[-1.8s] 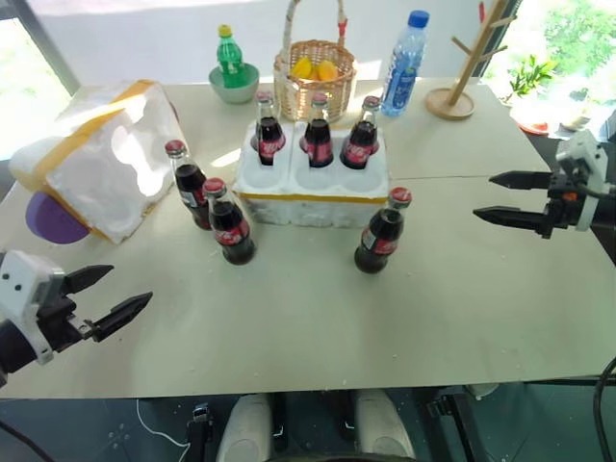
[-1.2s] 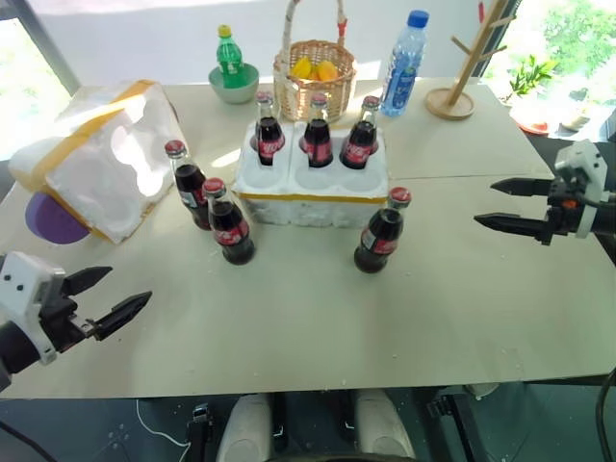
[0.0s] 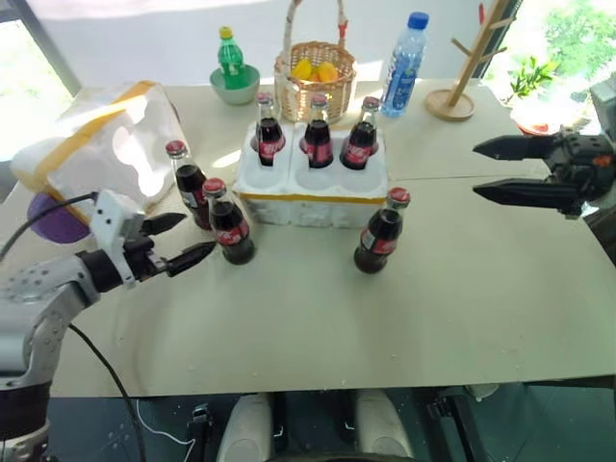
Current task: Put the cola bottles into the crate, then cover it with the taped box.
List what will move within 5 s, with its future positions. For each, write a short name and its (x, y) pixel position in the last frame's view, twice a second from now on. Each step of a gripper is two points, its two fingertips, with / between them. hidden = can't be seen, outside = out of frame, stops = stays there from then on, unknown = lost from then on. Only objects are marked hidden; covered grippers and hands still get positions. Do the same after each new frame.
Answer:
glass cola bottle: (229, 224) (231, 224) (242, 209) (259, 185) (285, 149) (323, 138) (324, 161) (321, 166) (327, 165) (324, 164) (330, 161)
glass cola bottle: (192, 188) (195, 187) (198, 186) (202, 185) (205, 184) (205, 184) (199, 186) (200, 186) (208, 184) (205, 184) (179, 134)
glass cola bottle: (382, 233) (383, 233) (385, 233) (388, 234) (390, 234) (390, 234) (386, 233) (386, 233) (392, 234) (390, 234) (396, 234)
white foam box with yellow tape: (102, 159) (105, 158) (108, 157) (111, 157) (114, 156) (114, 156) (108, 157) (109, 157) (116, 155) (113, 156) (117, 150)
left gripper: (187, 216)/(217, 243) (182, 215)/(210, 243) (204, 202)/(232, 231) (243, 181)/(273, 210) (286, 151)/(318, 176) (319, 145)/(347, 163) (314, 147)/(341, 174) (239, 168)/(269, 197) (182, 178)/(216, 200) (205, 180)/(232, 198) (194, 142)/(224, 162)
right gripper: (472, 149)/(472, 189) (458, 144)/(455, 184) (451, 144)/(447, 184) (448, 146)/(444, 186) (446, 150)/(441, 190) (453, 150)/(443, 190) (457, 150)/(443, 189) (453, 154)/(439, 191) (444, 157)/(431, 193) (441, 156)/(427, 192) (441, 158)/(426, 194)

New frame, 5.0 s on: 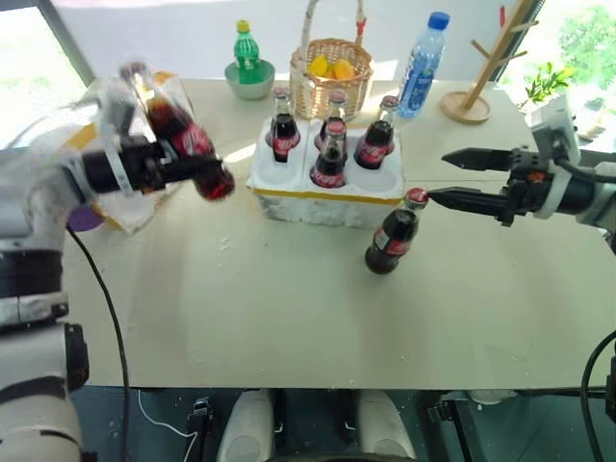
glass cola bottle: (330, 161) (321, 162) (321, 162) (324, 162) (327, 162) (321, 162) (319, 162) (319, 162) (316, 162) (322, 162) (323, 162)
glass cola bottle: (179, 134) (257, 130) (263, 146) (270, 159) (273, 159) (267, 160) (264, 159) (263, 159) (262, 159) (268, 158) (269, 158)
glass cola bottle: (396, 234) (389, 233) (389, 233) (390, 233) (391, 233) (398, 191) (385, 154) (370, 157) (366, 163) (372, 163) (373, 164)
white foam box with yellow tape: (117, 150) (104, 154) (105, 155) (110, 154) (117, 154) (110, 156) (105, 156) (102, 156) (101, 157) (106, 154) (112, 155)
left gripper: (194, 142)/(224, 162) (262, 140)/(287, 157) (248, 118)/(270, 145) (241, 132)/(254, 169) (254, 187)/(262, 230) (251, 179)/(265, 221) (244, 173)/(262, 214) (208, 174)/(230, 213) (46, 184)/(77, 214) (32, 186)/(68, 215) (51, 197)/(73, 213)
right gripper: (441, 158)/(426, 194) (448, 160)/(430, 194) (469, 178)/(447, 209) (467, 206)/(442, 234) (407, 226)/(381, 249) (394, 188)/(365, 209) (380, 160)/(353, 176) (383, 145)/(353, 166) (428, 122)/(406, 159) (418, 119)/(406, 169) (423, 121)/(409, 173)

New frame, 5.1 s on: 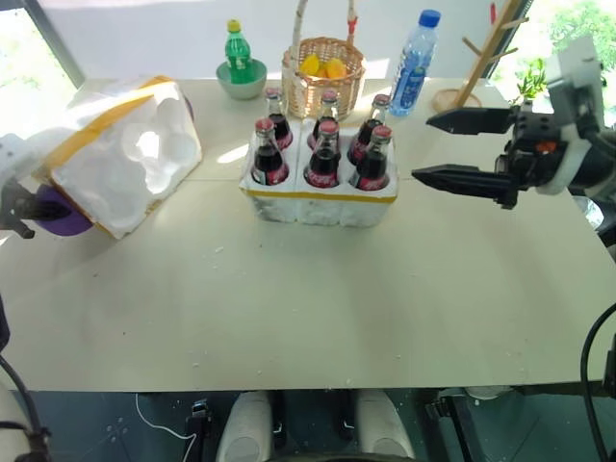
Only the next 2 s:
white foam box with yellow tape: (113, 155) (197, 134) (281, 114) (329, 121) (326, 132)
left gripper: (54, 200)/(72, 212) (123, 152)/(136, 164) (192, 103)/(199, 115) (218, 86)/(226, 99) (137, 110)/(172, 143)
right gripper: (425, 121)/(411, 173) (441, 131)/(423, 178) (457, 141)/(435, 182) (468, 151)/(445, 187) (471, 162)/(449, 196)

